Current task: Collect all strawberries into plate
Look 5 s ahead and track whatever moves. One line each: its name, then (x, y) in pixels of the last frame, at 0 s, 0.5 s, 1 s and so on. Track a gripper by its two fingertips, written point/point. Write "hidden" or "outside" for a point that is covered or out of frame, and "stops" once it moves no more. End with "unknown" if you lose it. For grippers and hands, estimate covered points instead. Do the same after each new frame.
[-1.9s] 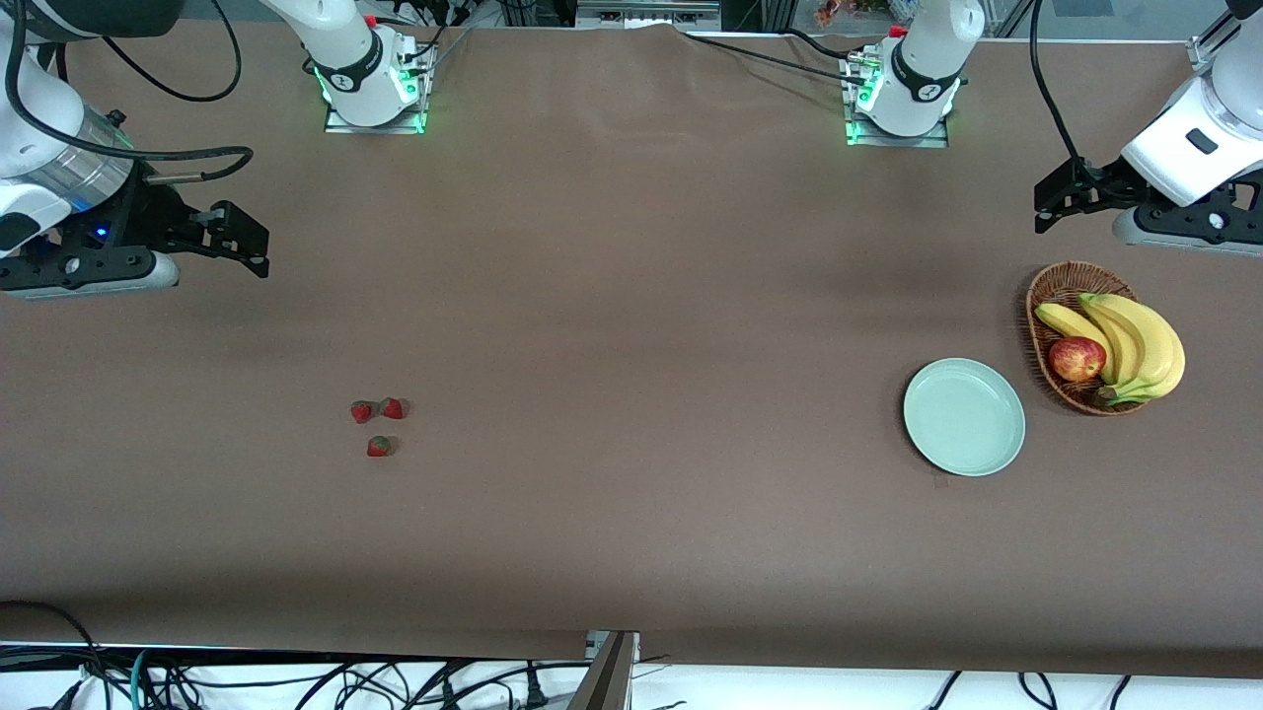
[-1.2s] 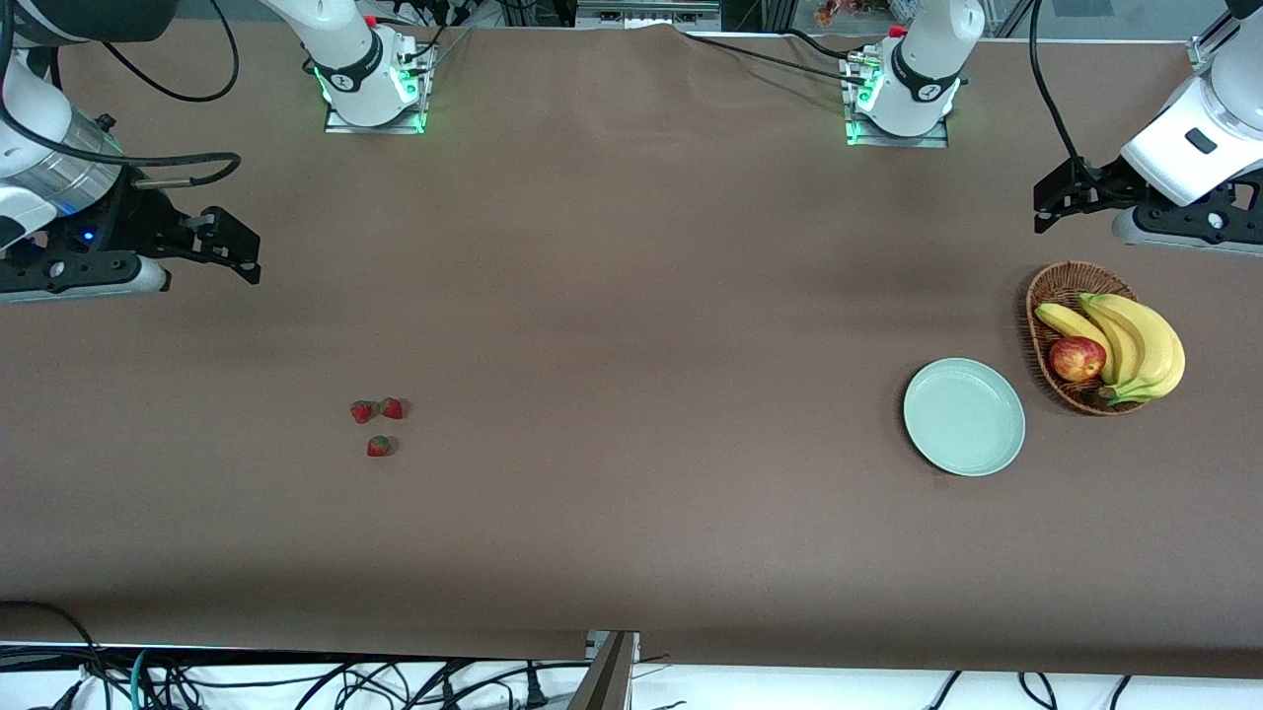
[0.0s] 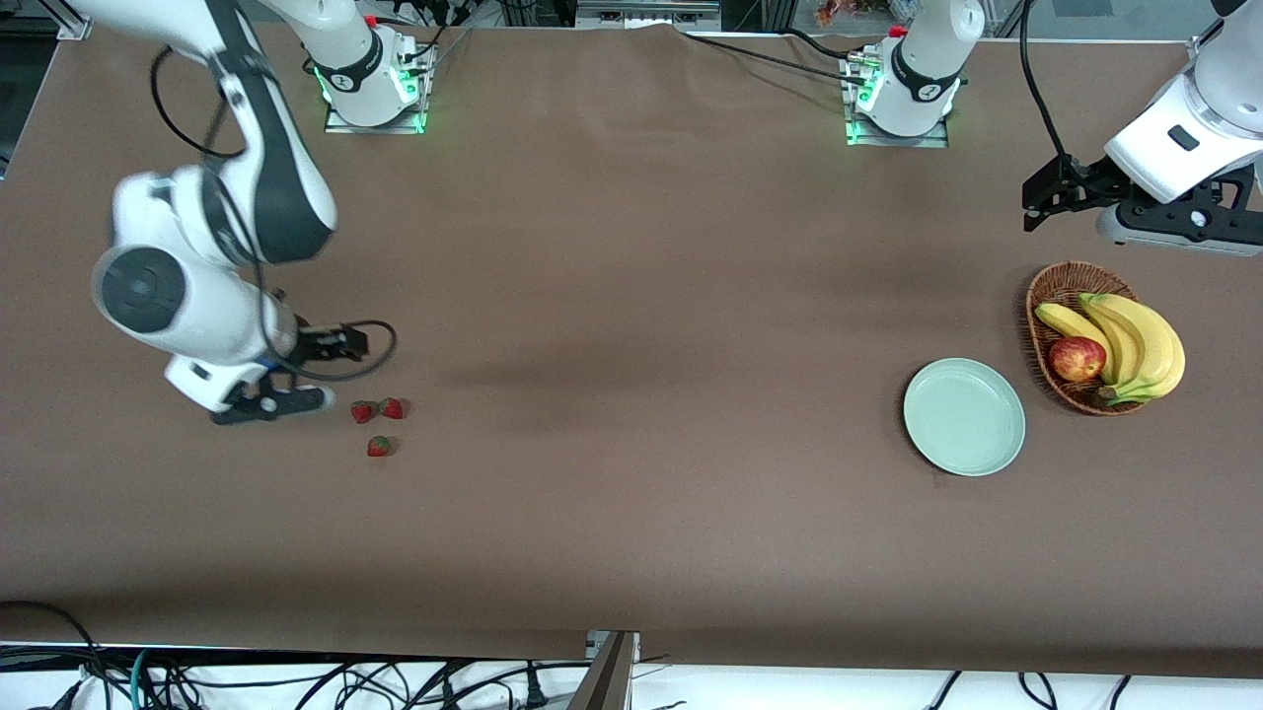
red strawberry: (393, 408) (393, 408) (393, 409) (406, 409) (475, 399) (543, 389) (612, 379) (684, 363) (752, 349) (784, 339) (791, 337)
robot's left gripper: (1028, 224)/(1112, 235) (1028, 223)/(1112, 235) (1027, 224)/(1110, 236) (1020, 223)/(1104, 236) (1019, 223)/(1103, 236) (1015, 227)/(1099, 240) (1015, 227)/(1098, 240) (1015, 227)/(1098, 240) (1015, 227)/(1098, 240) (965, 257)/(1033, 271) (869, 325)/(926, 332)
robot's right gripper: (290, 367)/(354, 357) (357, 405)/(410, 394) (373, 406)/(414, 397) (381, 409)/(415, 402) (390, 414)/(408, 411) (473, 409)/(492, 407) (619, 374)/(637, 377) (701, 344)/(718, 349) (679, 341)/(726, 353) (523, 404)/(580, 407) (378, 454)/(433, 444)

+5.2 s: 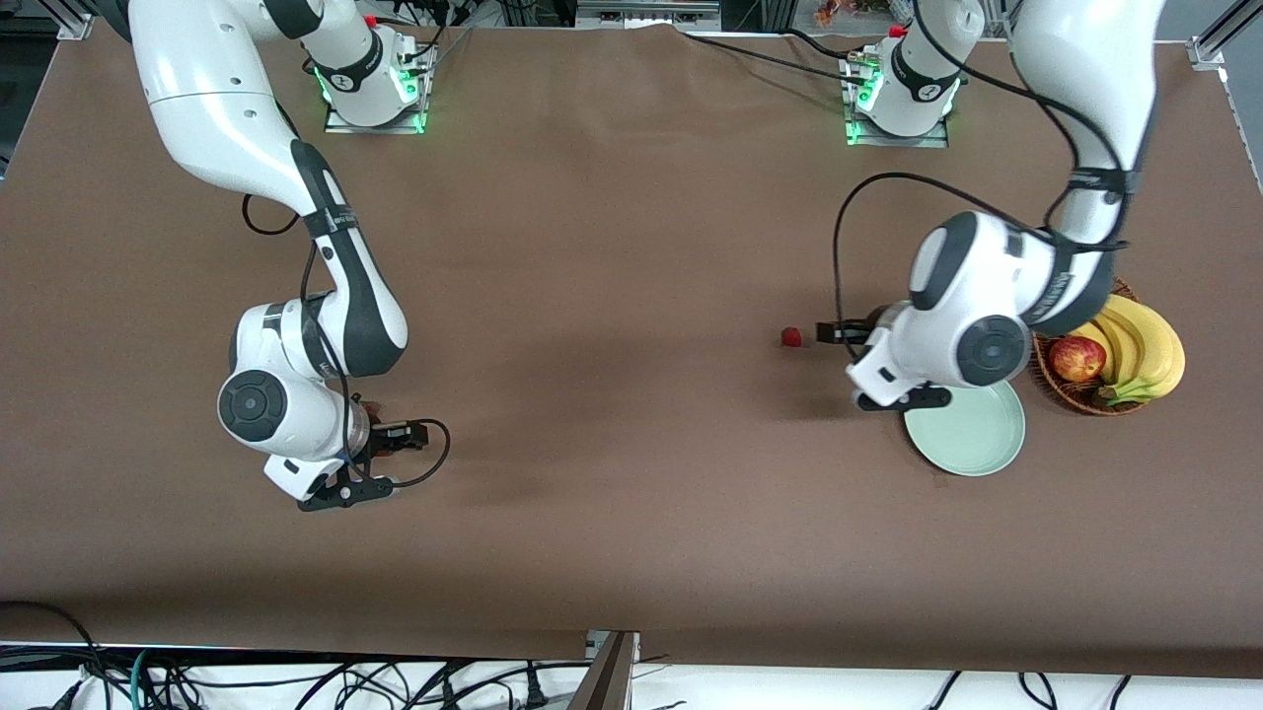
red strawberry: (791, 337) hidden hidden hidden hidden hidden hidden hidden hidden hidden (959, 436)
strawberry with green top: hidden hidden hidden hidden hidden hidden hidden hidden (328, 418) (336, 426) (409, 417)
robot's left gripper: (829, 328)/(885, 326) (771, 338)/(821, 327) (765, 336)/(813, 324) (773, 342)/(816, 332) (785, 340)/(801, 337) (830, 342)/(849, 340) (910, 372)/(929, 379) (943, 408)/(960, 424) (930, 401)/(971, 442) (926, 386)/(974, 423) (988, 315)/(1062, 341)
robot's right gripper: (365, 455)/(416, 445) (372, 453)/(416, 444) (354, 457)/(397, 447) (335, 461)/(376, 449) (320, 455)/(360, 443) (314, 444)/(351, 433) (324, 427)/(359, 417) (307, 422)/(342, 412) (308, 417)/(337, 408) (316, 417)/(333, 412) (382, 432)/(400, 428)

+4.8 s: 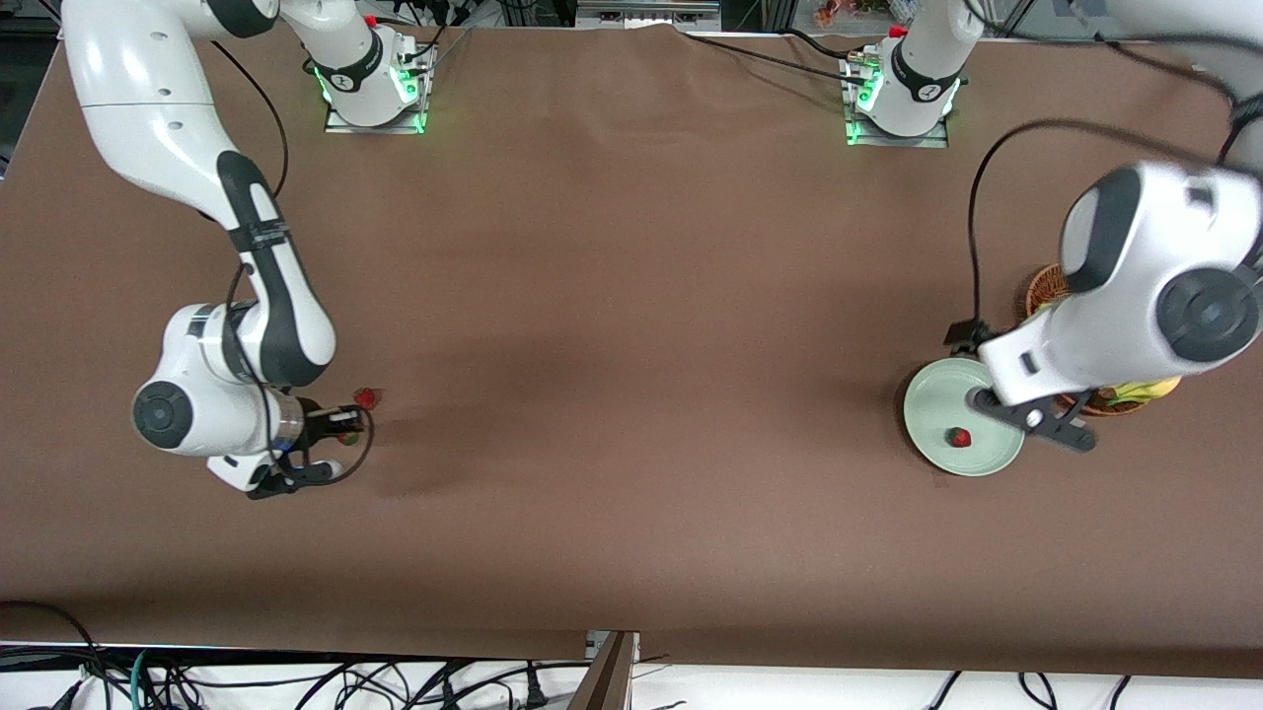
strawberry with green top: (347, 434) (514, 389) (624, 359) hidden (705, 339) hidden hidden hidden hidden hidden hidden
red strawberry: (365, 398) (365, 398) (365, 398) (365, 398) (365, 398) hidden hidden hidden (365, 398) (368, 402) (426, 402)
robot's left gripper: (956, 351)/(1022, 378) (1033, 299)/(1119, 322) (1016, 308)/(1100, 326) (994, 306)/(1075, 322) (868, 291)/(931, 311) (745, 343)/(799, 352) (670, 344)/(718, 349) (675, 339)/(724, 344) (691, 335)/(723, 338) (706, 343)/(723, 344) (804, 353)/(823, 358)
robot's right gripper: (337, 431)/(355, 426) (489, 400)/(508, 401) (660, 337)/(677, 344) (676, 343)/(709, 358) (563, 375)/(615, 390) (393, 427)/(449, 423) (337, 437)/(385, 424) (349, 418)/(388, 407) (347, 405)/(381, 395) (358, 398)/(374, 393) (407, 399)/(423, 396)

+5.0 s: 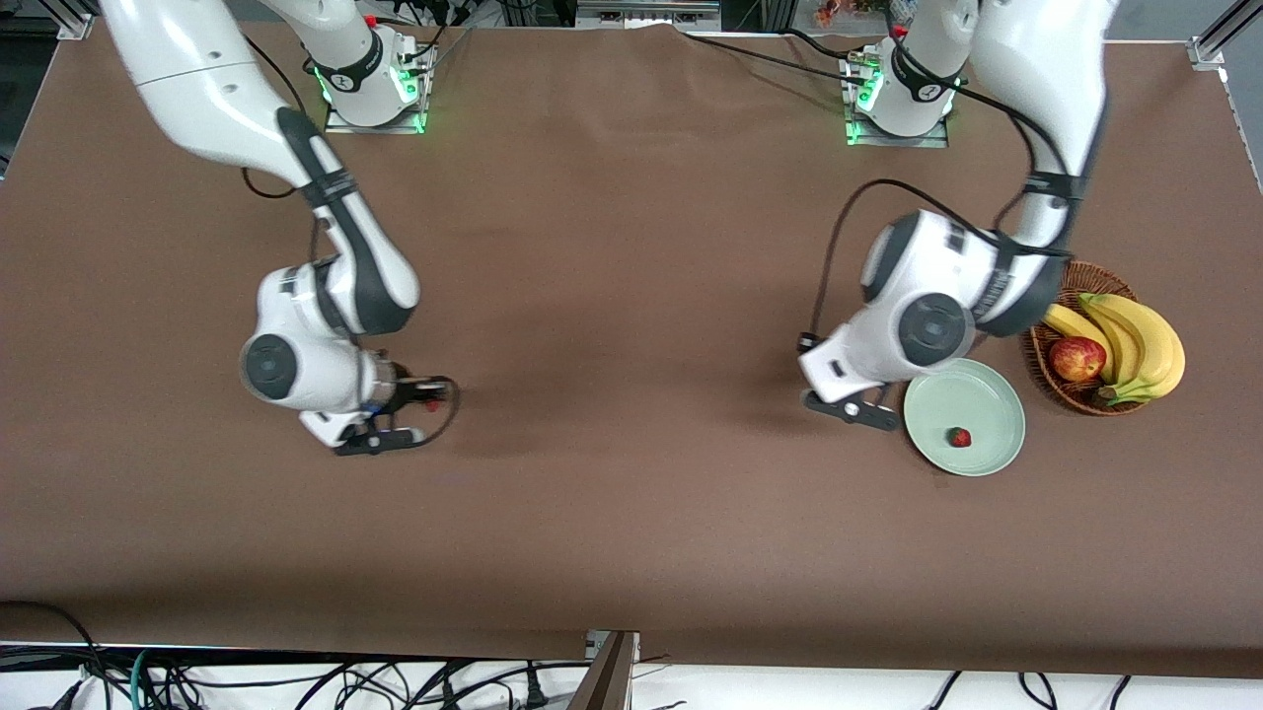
red strawberry: (432, 402) hidden (655, 375) (656, 378) (657, 381) (657, 385) (658, 387) (659, 389) hidden hidden hidden
robot's left gripper: (815, 357)/(834, 362) (929, 380)/(945, 391) (921, 377)/(957, 405) (848, 362)/(897, 386) (728, 362)/(778, 368) (643, 367)/(691, 358) (638, 387)/(686, 378) (643, 392)/(673, 386) (648, 393)/(665, 390) (691, 402)/(710, 400) (798, 395)/(817, 401)
robot's right gripper: (419, 398)/(435, 396) (581, 362)/(598, 365) (651, 363)/(675, 374) (632, 375)/(671, 399) (529, 398)/(578, 417) (409, 425)/(462, 441) (375, 398)/(434, 409) (304, 340)/(372, 344) (222, 293)/(298, 289) (185, 273)/(263, 265) (178, 272)/(261, 264)

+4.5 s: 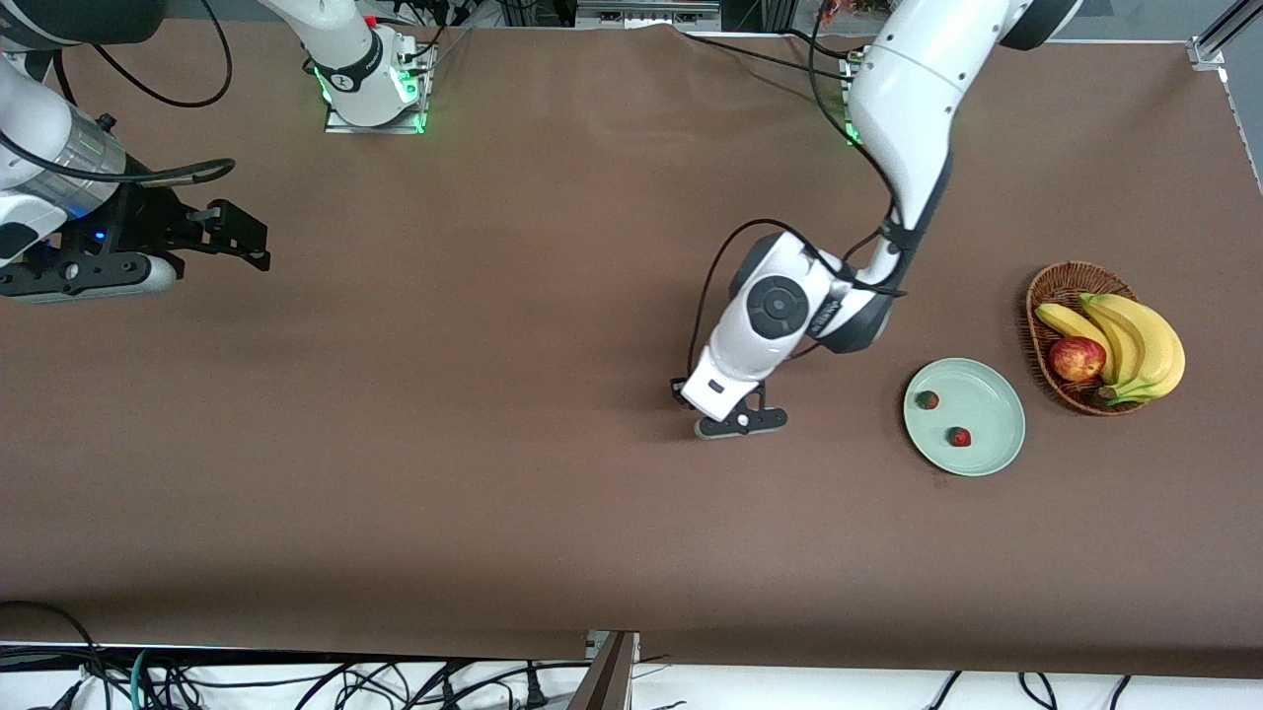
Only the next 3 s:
robot's left gripper: (693, 402)/(712, 400) (802, 395)/(821, 401) (943, 386)/(957, 399) (959, 376)/(992, 410) (1000, 317)/(1048, 358) (1040, 261)/(1110, 303) (1073, 225)/(1161, 238)
robot's right gripper: (184, 273)/(263, 265) (178, 272)/(261, 264) (172, 272)/(257, 264) (173, 278)/(257, 270) (165, 286)/(248, 281) (155, 292)/(236, 289) (155, 292)/(236, 289)

